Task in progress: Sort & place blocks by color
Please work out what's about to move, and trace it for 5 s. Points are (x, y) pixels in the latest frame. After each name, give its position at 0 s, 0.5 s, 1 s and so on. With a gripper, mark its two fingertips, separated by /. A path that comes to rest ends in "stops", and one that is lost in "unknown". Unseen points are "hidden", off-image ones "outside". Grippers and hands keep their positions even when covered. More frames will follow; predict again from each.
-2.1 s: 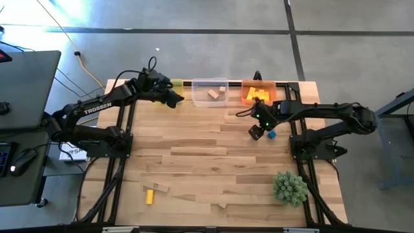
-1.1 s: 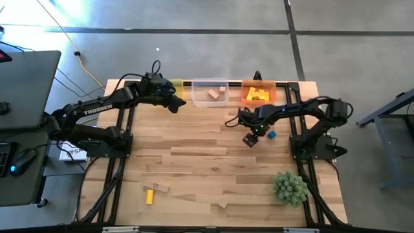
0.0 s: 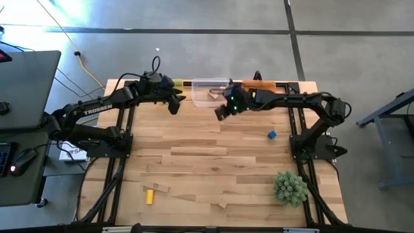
robot's left gripper: (183, 92)/(186, 97) (182, 87)/(185, 92) (177, 78)/(181, 82) (174, 78)/(178, 82) (174, 79)/(178, 82) (174, 79)/(178, 82) (174, 79)/(179, 83) (169, 86)/(174, 91) (167, 108)/(171, 114) (160, 135)/(161, 143) (153, 156)/(153, 165)
robot's right gripper: (218, 111)/(221, 110) (212, 79)/(215, 77) (210, 70)/(213, 67) (212, 88)/(214, 86) (213, 96)/(215, 94) (212, 97)/(216, 93) (208, 95)/(213, 92) (205, 97)/(211, 93) (208, 98)/(215, 94) (206, 109)/(212, 103) (208, 113)/(213, 107)

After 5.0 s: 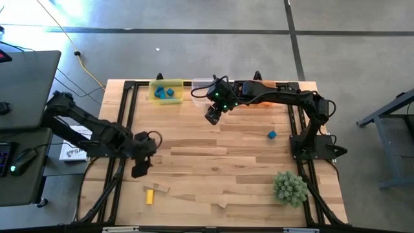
long wooden block: (156, 186) (156, 186) hidden hidden hidden hidden hidden hidden (183, 101) (185, 95) (188, 88)
robot's left gripper: (153, 156)/(153, 165) (152, 173)/(151, 182) (158, 181)/(157, 191) (160, 182)/(158, 192) (159, 181)/(158, 190) (159, 184)/(159, 188) (172, 168)/(172, 172) (182, 138)/(182, 142) (183, 104)/(185, 107) (184, 86)/(186, 88) (188, 79)/(190, 80)
robot's right gripper: (208, 113)/(213, 107) (209, 113)/(214, 107) (209, 113)/(214, 107) (210, 114)/(215, 108) (211, 114)/(215, 108) (211, 113)/(216, 107) (211, 113)/(216, 107) (210, 113)/(215, 105) (201, 109)/(207, 101) (189, 97)/(196, 91) (187, 88)/(193, 82)

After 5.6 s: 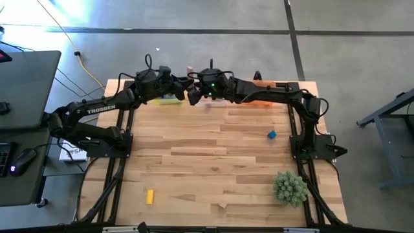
long wooden block: (191, 79) (190, 78) (195, 74) (206, 68) (208, 82) (212, 88) (213, 90) (209, 96) stops
robot's left gripper: (191, 78)/(193, 80) (190, 77)/(192, 78) (185, 71)/(189, 73) (184, 68)/(188, 72) (184, 68)/(188, 73) (183, 74)/(188, 78) (181, 86)/(186, 89) (178, 97)/(183, 101) stops
robot's right gripper: (187, 88)/(194, 84) (190, 85)/(191, 85) (195, 82)/(196, 82) (206, 74)/(207, 74) (207, 83)/(208, 82) (214, 93)/(214, 93) (217, 96)/(218, 95) (216, 96)/(219, 93) (215, 97)/(219, 94) (224, 116)/(227, 111) (241, 121)/(243, 115)

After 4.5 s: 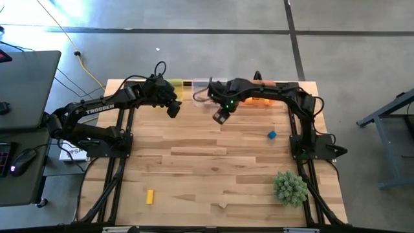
blue block: (272, 135) (272, 135) (272, 135) (272, 135) (272, 135) hidden hidden hidden (235, 109) (230, 109) (223, 108)
robot's left gripper: (177, 98)/(181, 103) (177, 97)/(181, 103) (181, 93)/(185, 97) (181, 92)/(185, 97) (181, 92)/(185, 97) (181, 92)/(185, 97) (181, 92)/(185, 97) (181, 92)/(185, 97) (183, 94)/(187, 99) (189, 93)/(192, 95) (195, 96)/(196, 94)
robot's right gripper: (224, 116)/(227, 111) (241, 121)/(243, 115) (264, 125)/(268, 120) (273, 125)/(279, 122) (270, 131)/(279, 127) (269, 134)/(276, 130) (269, 136)/(275, 133) (266, 135)/(269, 133) (242, 118)/(245, 116) (226, 98)/(228, 97) (218, 98)/(220, 95)

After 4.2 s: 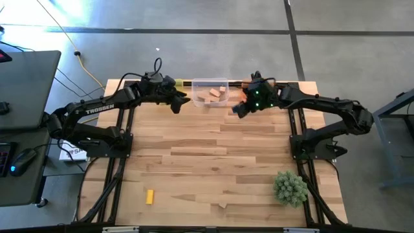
blue block: (235, 109) (227, 109) (220, 108) (214, 111) (213, 112) (211, 113) (209, 114) (210, 111) (211, 109) (210, 106) (204, 92)
robot's left gripper: (187, 95)/(190, 99) (191, 94)/(194, 94) (197, 101)/(198, 99) (201, 110)/(201, 107) (203, 112)/(202, 109) (204, 111)/(203, 108) (209, 112)/(208, 109) (209, 113)/(209, 111) (211, 111)/(211, 110) (211, 108)/(211, 108) (205, 93)/(206, 93)
robot's right gripper: (235, 109)/(237, 108) (222, 95)/(224, 94) (217, 102)/(218, 98) (214, 115)/(214, 110) (213, 115)/(213, 110) (211, 117)/(211, 112) (209, 117)/(209, 112) (209, 114)/(210, 109) (210, 114)/(211, 109) (210, 110)/(214, 99) (212, 103)/(218, 92)

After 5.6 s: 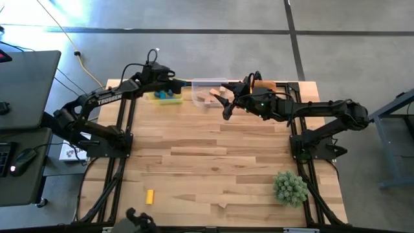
blue block: (183, 83) hidden hidden hidden hidden hidden (171, 91) stops
robot's left gripper: (181, 84)/(184, 84) (166, 82)/(170, 83) (166, 88)/(170, 90) (166, 88)/(171, 91) (172, 91)/(177, 94) (177, 106)/(181, 110) (175, 115)/(179, 119) stops
robot's right gripper: (214, 94)/(221, 85) (216, 92)/(224, 84) (216, 104)/(222, 97) (214, 114)/(220, 106) (211, 136)/(215, 126) (213, 154)/(214, 143) (212, 179)/(214, 167) (217, 196)/(221, 185) (221, 205)/(227, 195) stops

